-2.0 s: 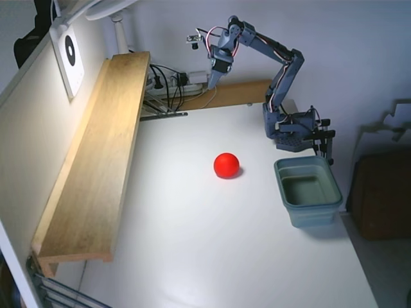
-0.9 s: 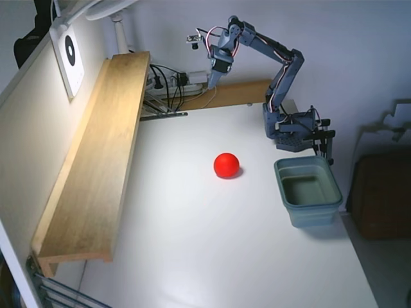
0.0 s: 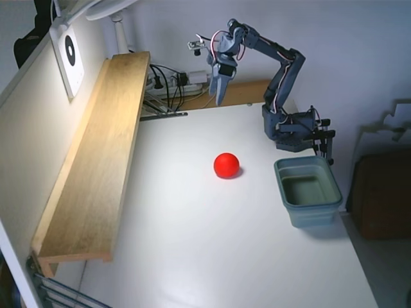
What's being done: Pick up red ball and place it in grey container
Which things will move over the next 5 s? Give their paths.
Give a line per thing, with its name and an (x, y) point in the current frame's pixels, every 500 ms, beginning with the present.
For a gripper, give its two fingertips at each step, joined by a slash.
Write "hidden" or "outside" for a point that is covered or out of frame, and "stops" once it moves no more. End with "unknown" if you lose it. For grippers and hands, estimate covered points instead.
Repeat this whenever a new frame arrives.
gripper: (210, 95)/(215, 107) (218, 105)/(232, 116) (218, 104)/(232, 116) (217, 104)/(231, 116) (221, 108)/(235, 119) (224, 122)/(238, 134) (225, 132)/(239, 144) (226, 141)/(240, 153) (223, 146)/(236, 159) (222, 147)/(235, 159) (219, 151)/(232, 164)

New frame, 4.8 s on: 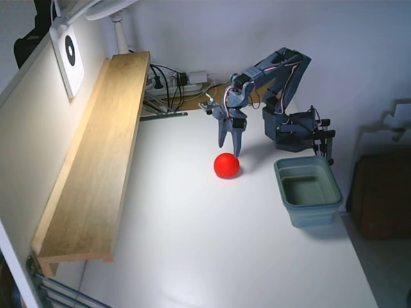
red ball: (226, 166) (226, 166) (226, 166) (226, 166) (225, 166) (224, 165) (222, 164) (223, 158) (218, 134) (215, 121) (225, 124)
gripper: (221, 148)/(234, 161) (217, 151)/(231, 164) (216, 152)/(229, 165) (217, 157)/(230, 171) (217, 159)/(230, 172) (218, 166)/(230, 179) (217, 167)/(226, 176) (218, 160)/(227, 169) (214, 138)/(223, 146) (211, 123)/(220, 131) (217, 127)/(228, 135)

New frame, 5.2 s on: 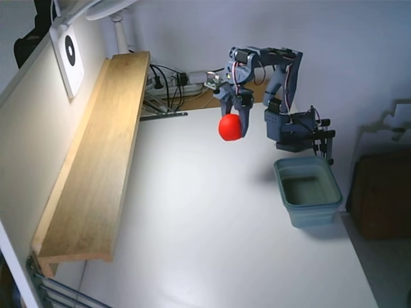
red ball: (232, 127) (269, 133) (290, 135) (294, 141) (295, 151) (297, 160) (303, 179) (307, 179) stops
gripper: (226, 133)/(241, 139) (261, 142)/(283, 145) (283, 143)/(306, 143) (283, 147)/(306, 147) (284, 161)/(307, 161) (284, 166)/(314, 166) (284, 165)/(319, 165) (283, 165)/(317, 165) (258, 160)/(286, 163) (224, 140)/(240, 145) (206, 117)/(211, 121)

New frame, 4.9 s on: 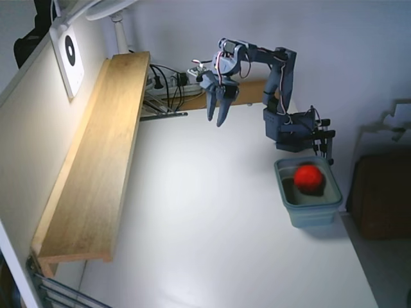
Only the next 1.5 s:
gripper: (209, 123)/(216, 127) (203, 103)/(205, 105) (206, 90)/(206, 90) (208, 87)/(208, 87)

